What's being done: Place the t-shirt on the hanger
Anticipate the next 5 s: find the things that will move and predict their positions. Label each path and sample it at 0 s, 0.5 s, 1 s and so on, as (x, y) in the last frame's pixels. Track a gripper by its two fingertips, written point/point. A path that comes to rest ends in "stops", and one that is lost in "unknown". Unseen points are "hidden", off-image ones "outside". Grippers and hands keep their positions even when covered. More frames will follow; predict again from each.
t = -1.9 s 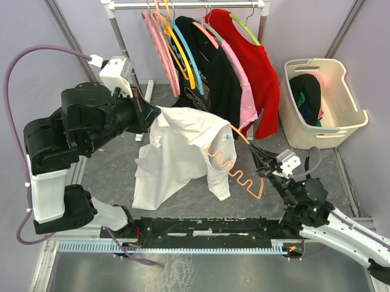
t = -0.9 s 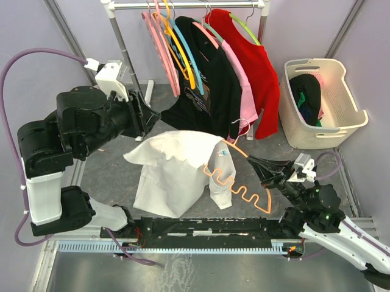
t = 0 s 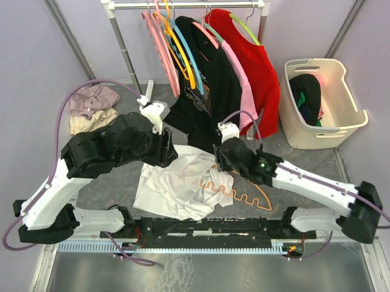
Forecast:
robot's left gripper: (166, 151)/(177, 155) (163, 156)/(173, 160) (165, 155)/(175, 158) (166, 155)/(175, 158) (166, 157)/(175, 160) (167, 158)/(175, 161) (170, 159)/(178, 161) (181, 170)/(189, 172) (190, 181)/(197, 182) (187, 182)/(195, 183) (191, 182)/(193, 182)
robot's right gripper: (218, 160)/(226, 157) (232, 163)/(240, 162) (228, 164)/(235, 164) (227, 163)/(233, 164) (229, 164)/(229, 164) (233, 162)/(233, 162) (235, 154)/(235, 154) stops

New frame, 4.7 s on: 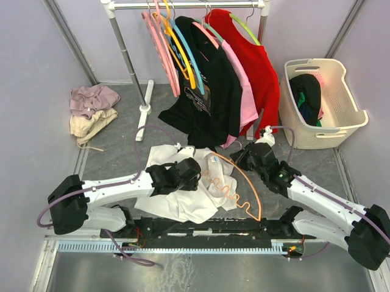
white t-shirt: (184, 184) (184, 184) (184, 183) (185, 182) (185, 182) (185, 181) (185, 180) (184, 181) (186, 185) (185, 189) (184, 193)
orange hanger: (220, 176) (220, 176) (220, 176) (216, 176) (212, 173) (209, 168) (207, 163) (201, 170) (200, 178) (197, 184) (194, 187)
robot's left gripper: (188, 182)/(196, 183) (191, 181)/(191, 181) (190, 169)/(190, 169) (198, 162)/(198, 162) (208, 162)/(208, 162) (215, 166)/(215, 166) (219, 152)/(224, 154) (195, 150)/(202, 153) (182, 157)/(194, 162) (186, 169)/(200, 176) (199, 174)/(199, 174)
robot's right gripper: (232, 155)/(232, 155) (233, 154)/(233, 154) (233, 154)/(233, 154) (224, 155)/(224, 155) (213, 149)/(213, 149) (211, 135)/(211, 135) (211, 136)/(211, 136) (209, 145)/(209, 145) (208, 154)/(208, 154) (201, 158)/(201, 158) (196, 159)/(196, 159)

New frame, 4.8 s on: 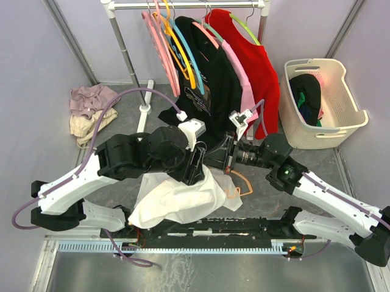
white t-shirt: (184, 192) (185, 194) (179, 199) (175, 204) (177, 210) (177, 213) (178, 213) (177, 212) stops
orange hanger: (195, 187) (193, 188) (187, 194) (183, 201) (191, 206) (196, 208) (197, 208) (197, 206) stops
robot's left gripper: (192, 170)/(203, 177) (198, 173)/(199, 173) (187, 178)/(187, 179) (187, 188)/(187, 189) (196, 195)/(196, 196) (199, 195)/(199, 195) (201, 195)/(201, 196) (202, 193)/(202, 194) (193, 191)/(193, 192) stops
robot's right gripper: (197, 160)/(197, 160) (196, 158)/(196, 158) (213, 160)/(218, 157) (244, 166)/(253, 164) (236, 187)/(242, 185) (225, 205)/(227, 205) (229, 216)/(231, 215) (228, 214)/(228, 214) (247, 202)/(247, 202) (228, 208)/(237, 205) (225, 213)/(231, 210)

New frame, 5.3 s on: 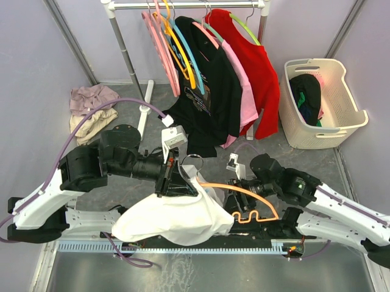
white t-shirt: (174, 212) (179, 210) (185, 206) (186, 203) (188, 202) (191, 203) (192, 201) (187, 202) (188, 202) (191, 203) (200, 198)
orange hanger: (196, 205) (194, 204) (188, 193) (189, 187) (193, 183) (191, 188) (191, 188) (188, 186) (189, 187) (189, 190) (193, 187)
robot's left gripper: (197, 192)/(198, 192) (196, 190)/(196, 191) (188, 177)/(188, 177) (191, 170)/(192, 171) (193, 168)/(194, 169) (189, 174)/(190, 174) (188, 174)/(189, 175) (187, 174)/(187, 174) (188, 173)/(188, 173) (189, 176)/(189, 177) (191, 176)/(192, 177)
robot's right gripper: (221, 218)/(227, 216) (244, 200)/(244, 200) (258, 196)/(258, 196) (249, 199)/(249, 199) (251, 199)/(251, 199) (264, 189)/(264, 189) (269, 183)/(269, 183) (255, 193)/(255, 193) (253, 193)/(253, 193) (264, 185)/(264, 185) (277, 177)/(277, 177)

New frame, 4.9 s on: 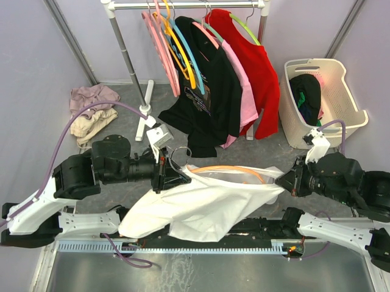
white t-shirt: (197, 201) (213, 184) (217, 173) (217, 176) (215, 185) (215, 188) (218, 187) (222, 186) (225, 185) (228, 184) (232, 182)
orange hanger: (191, 190) (201, 171) (207, 155) (212, 160) (211, 172) (211, 175) (215, 173) (219, 172) (224, 170) (228, 168) (232, 167)
robot's left gripper: (190, 176)/(190, 177) (203, 160)/(203, 160) (209, 141)/(210, 142) (216, 144)/(217, 145) (214, 163)/(214, 164) (214, 165)/(214, 166) (218, 165)/(218, 166) (222, 161)/(223, 162) (224, 160)/(225, 161) (222, 156)/(224, 160) (200, 153)/(203, 158)
robot's right gripper: (276, 180)/(276, 180) (275, 151)/(275, 151) (264, 134)/(267, 133) (254, 143)/(264, 136) (232, 155)/(242, 148) (227, 153)/(238, 145) (223, 148)/(234, 141) (223, 144)/(227, 142) (226, 141)/(226, 141) (230, 139)/(230, 139) (240, 133)/(240, 133)

